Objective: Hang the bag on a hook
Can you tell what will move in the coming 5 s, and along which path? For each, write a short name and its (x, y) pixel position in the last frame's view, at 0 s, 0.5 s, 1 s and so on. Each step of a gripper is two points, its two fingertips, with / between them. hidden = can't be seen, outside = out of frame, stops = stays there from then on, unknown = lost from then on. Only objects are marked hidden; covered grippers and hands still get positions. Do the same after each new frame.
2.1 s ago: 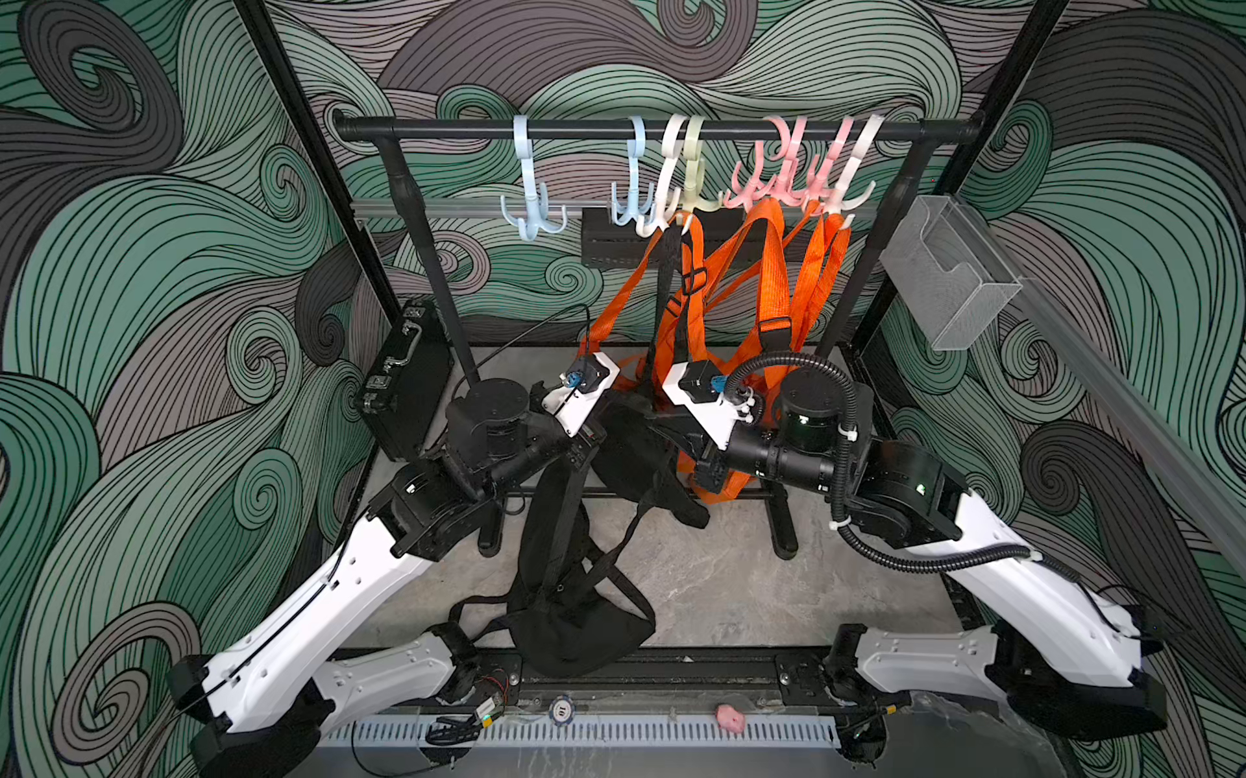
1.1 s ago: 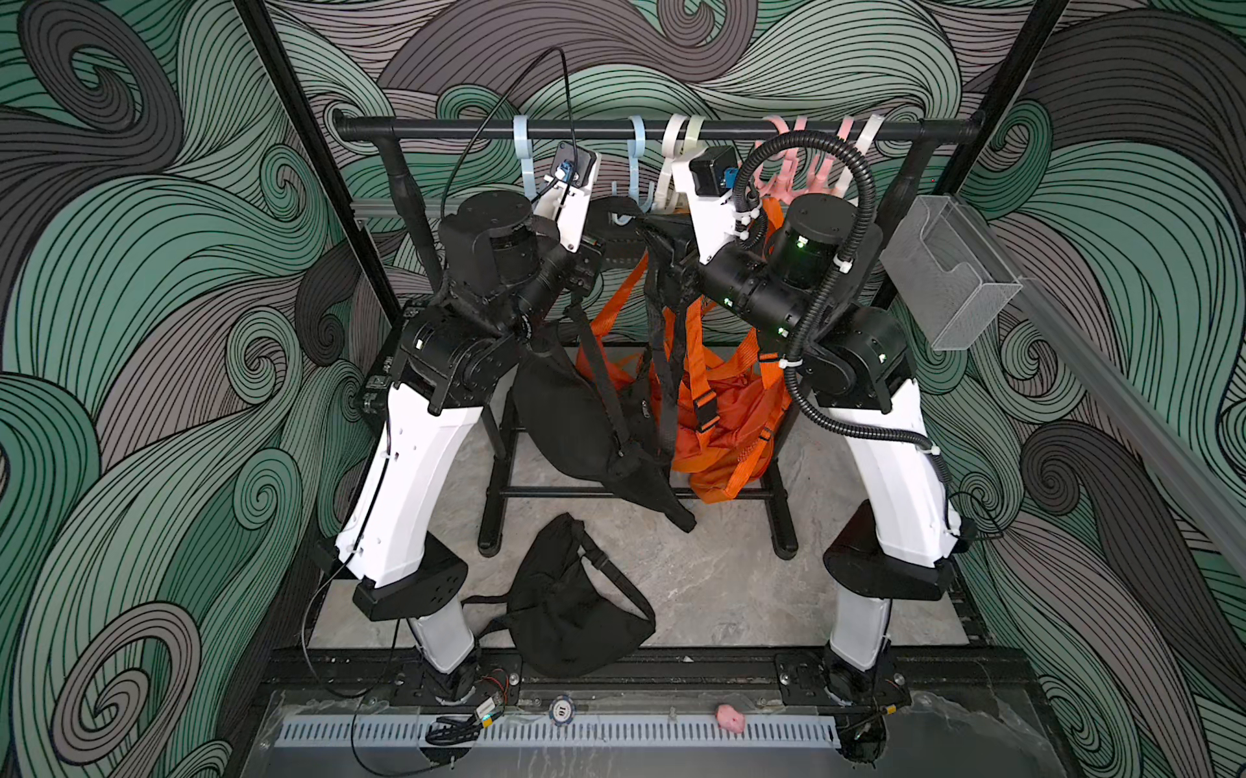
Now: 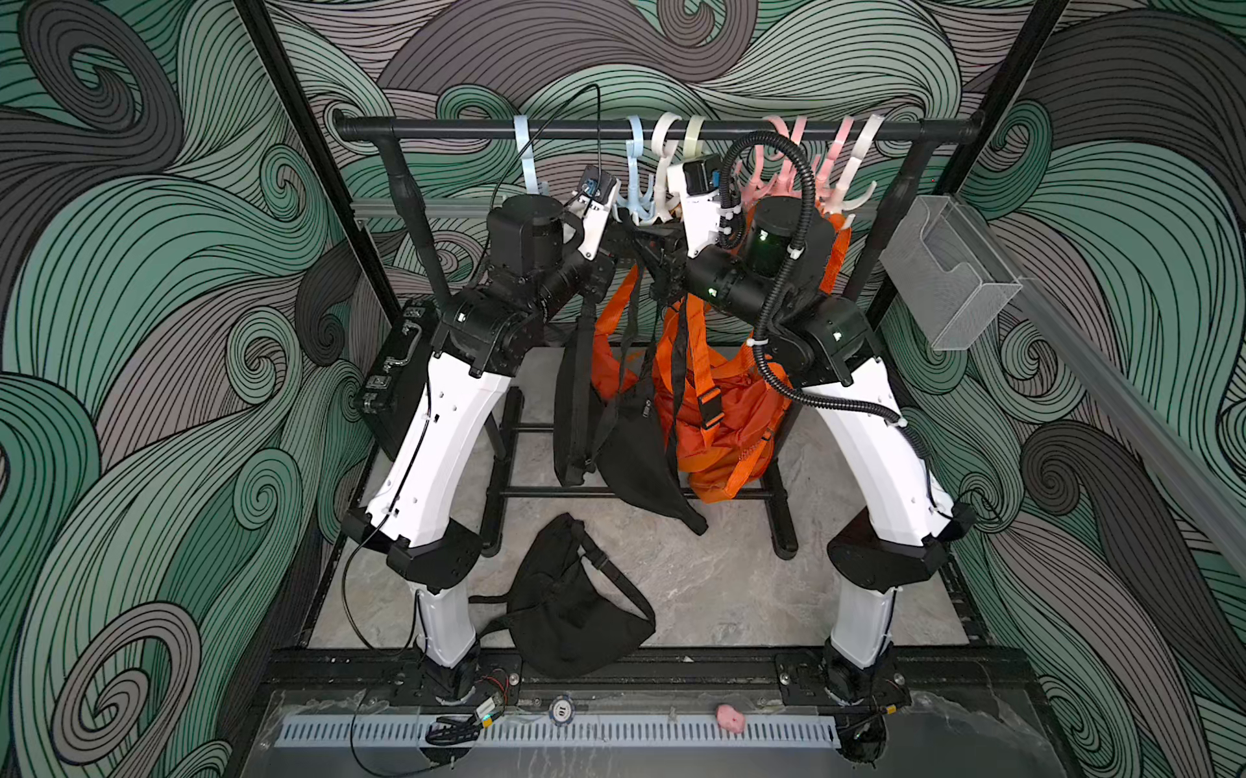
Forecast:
black waist bag: (567, 605) (567, 605) (567, 605) (567, 605) (567, 605) (567, 605) (552, 587) (579, 509) (583, 533) (568, 509) (569, 493)
light blue hook: (635, 181) (607, 181) stops
left gripper: (627, 239)/(623, 251) (609, 284)/(605, 309) (576, 410)/(573, 430) (538, 434)/(532, 466) (520, 443)/(516, 473) (512, 447)/(508, 477) (527, 442)/(524, 477) (546, 477)/(540, 502) (558, 482)/(551, 507) (559, 462)/(555, 486) (552, 442)/(547, 460)
right gripper: (631, 231)/(629, 241) (637, 249)/(646, 274) (648, 415)/(659, 438) (584, 508)/(579, 542) (563, 489)/(573, 537) (557, 478)/(574, 533) (557, 480)/(561, 499) (570, 443)/(572, 453) (569, 451)/(571, 461) (571, 462)/(573, 472) (565, 482)/(567, 491)

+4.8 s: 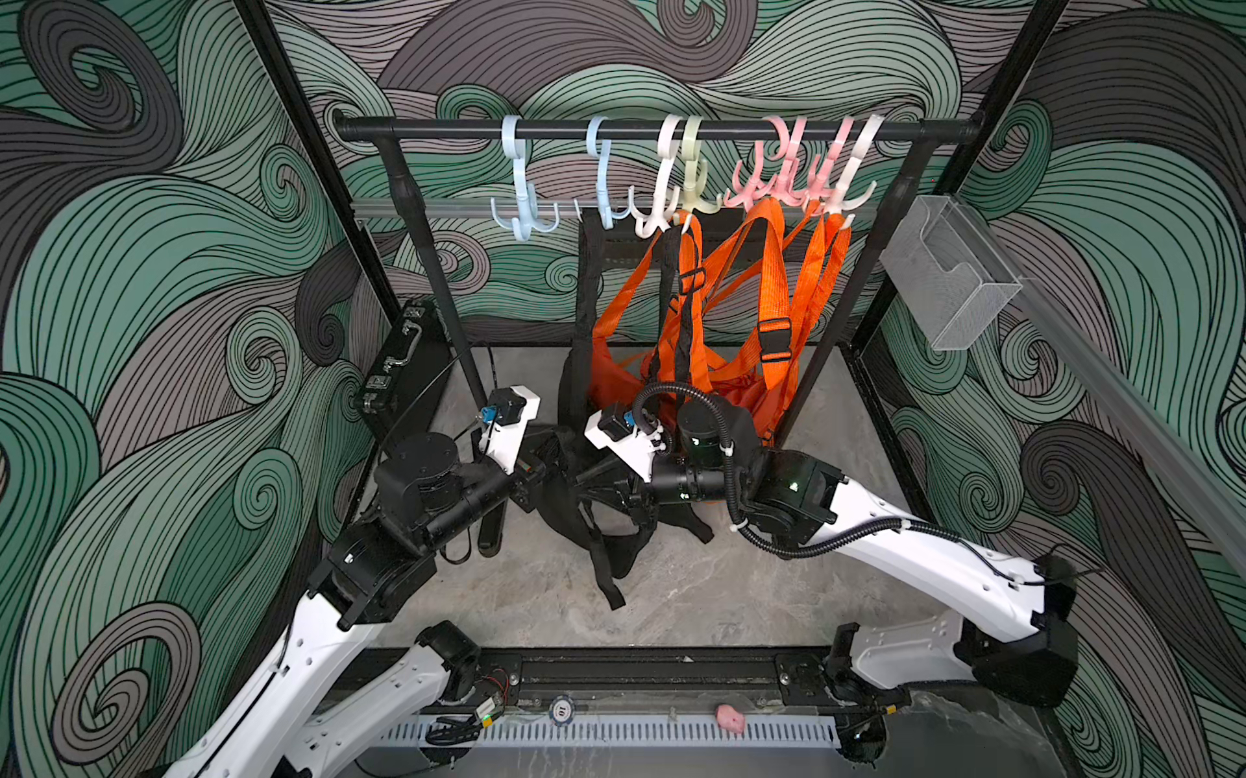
black waist bag: (580, 500) (553, 482) (543, 473) (524, 451) (495, 410) (463, 355) (484, 348) (504, 354) (508, 396) (511, 424) (514, 424)
left gripper: (555, 453)/(549, 475) (547, 424)/(545, 438) (532, 397)/(532, 408) (495, 354)/(496, 366) (458, 298)/(461, 309) (434, 228)/(438, 240) (467, 207)/(469, 218) (498, 253)/(502, 272) (513, 308)/(514, 334) (519, 374)/(519, 402) (483, 451)/(488, 470)
right gripper: (572, 478)/(574, 488) (553, 486)/(555, 496) (557, 463)/(559, 475) (577, 383)/(577, 393) (574, 307)/(573, 316) (549, 245)/(549, 253) (569, 226)/(569, 235) (554, 257)/(561, 273) (562, 292)/(575, 318) (638, 346)/(648, 380) (788, 423)/(782, 462)

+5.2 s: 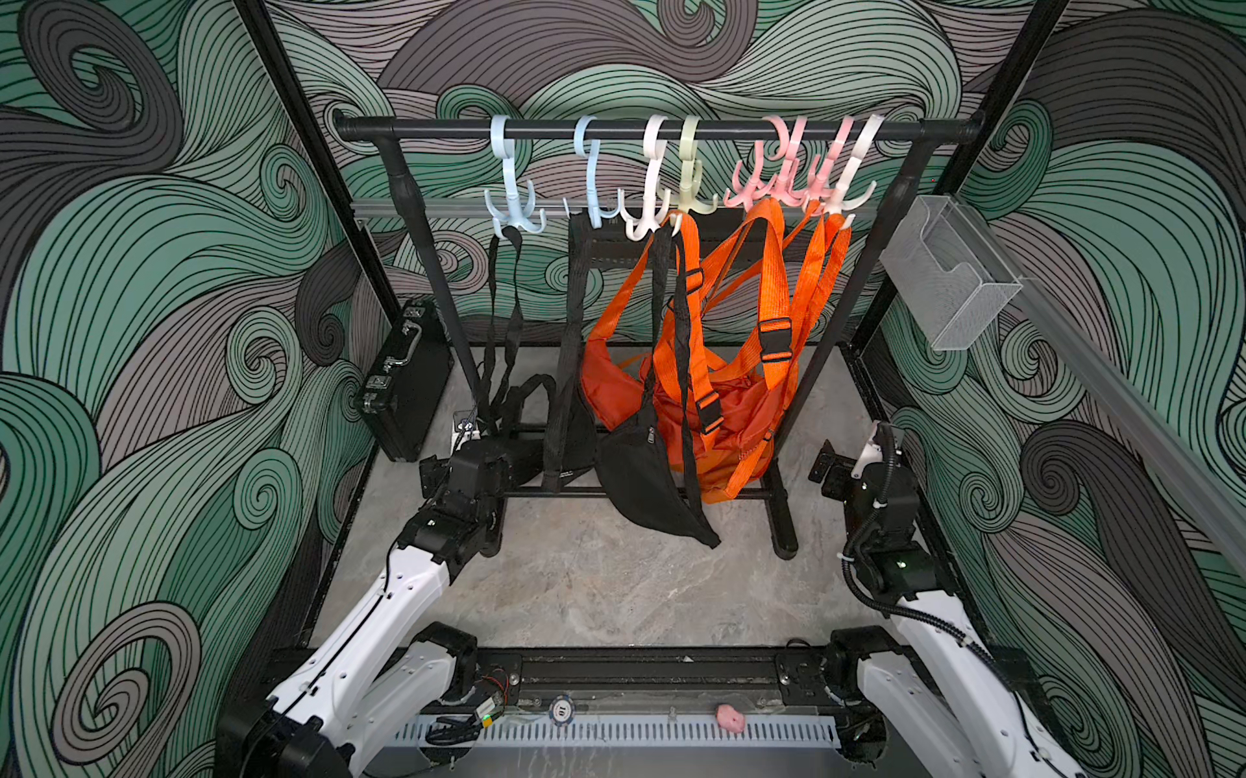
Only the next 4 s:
left gripper: (426, 461)/(440, 469) (413, 471)/(428, 476) (425, 471)/(438, 477) (452, 465)/(460, 475) (479, 459)/(483, 473) (491, 458)/(493, 472) stops
right gripper: (825, 442)/(812, 477) (825, 447)/(810, 477) (815, 449)/(802, 476) (798, 448)/(790, 475) (781, 447)/(777, 475) stops

